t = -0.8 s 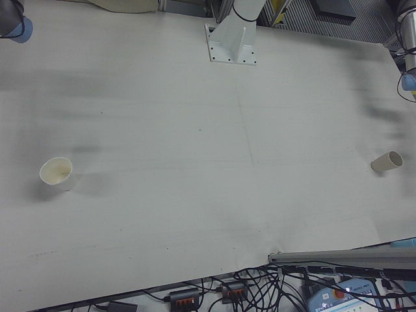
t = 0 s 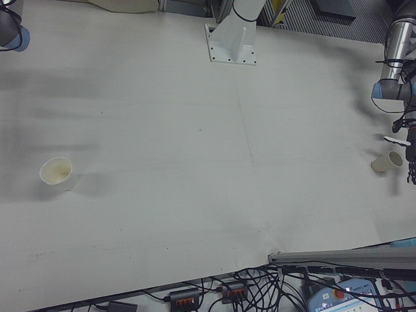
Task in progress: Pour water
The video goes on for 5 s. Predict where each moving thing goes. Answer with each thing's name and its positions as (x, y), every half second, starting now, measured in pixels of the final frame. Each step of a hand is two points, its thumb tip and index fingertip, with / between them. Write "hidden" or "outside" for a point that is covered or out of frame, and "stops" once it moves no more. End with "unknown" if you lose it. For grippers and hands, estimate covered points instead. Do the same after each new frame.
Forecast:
beige paper cup: (387, 161) (387, 161) (387, 161) (387, 161) (385, 161) (385, 161) (386, 160) (388, 158) (391, 157) (395, 156) (398, 154)
left robot hand: outside outside outside outside outside outside outside outside outside (44, 150)/(11, 213) (66, 153)/(44, 201)
right robot hand: (384, 138)/(413, 183) (382, 140)/(411, 185) (380, 141)/(409, 187) (378, 142)/(408, 187) (374, 142)/(394, 182) (371, 143)/(385, 176) (371, 147)/(384, 173) (372, 151)/(384, 169) (374, 153)/(386, 166) (378, 153)/(390, 165) (382, 153)/(392, 164)

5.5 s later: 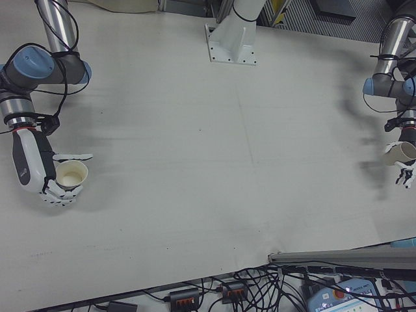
white paper cup: (72, 175) (101, 162) (148, 150) hidden hidden hidden hidden (129, 81) (94, 98) (32, 129) hidden
beige paper cup: (400, 153) (399, 153) (355, 149) (312, 145) (276, 141) (267, 143) (294, 154) (321, 165) (352, 170) (385, 172) (401, 165)
left robot hand: (93, 156)/(83, 187) (117, 152)/(109, 175) (157, 140)/(159, 166) (196, 134)/(203, 157) (232, 133)/(239, 150) (237, 125)/(241, 140) (202, 108)/(199, 126) (167, 92)/(158, 112) (116, 101)/(101, 122) (54, 131)/(33, 152) outside
right robot hand: (385, 152)/(395, 162) (384, 151)/(394, 162) (340, 146)/(348, 158) (297, 143)/(302, 156) (262, 140)/(265, 156) (253, 143)/(256, 159) (280, 153)/(282, 167) (306, 162)/(309, 175) (336, 167)/(340, 180) (369, 169)/(375, 181) (385, 163)/(393, 173)

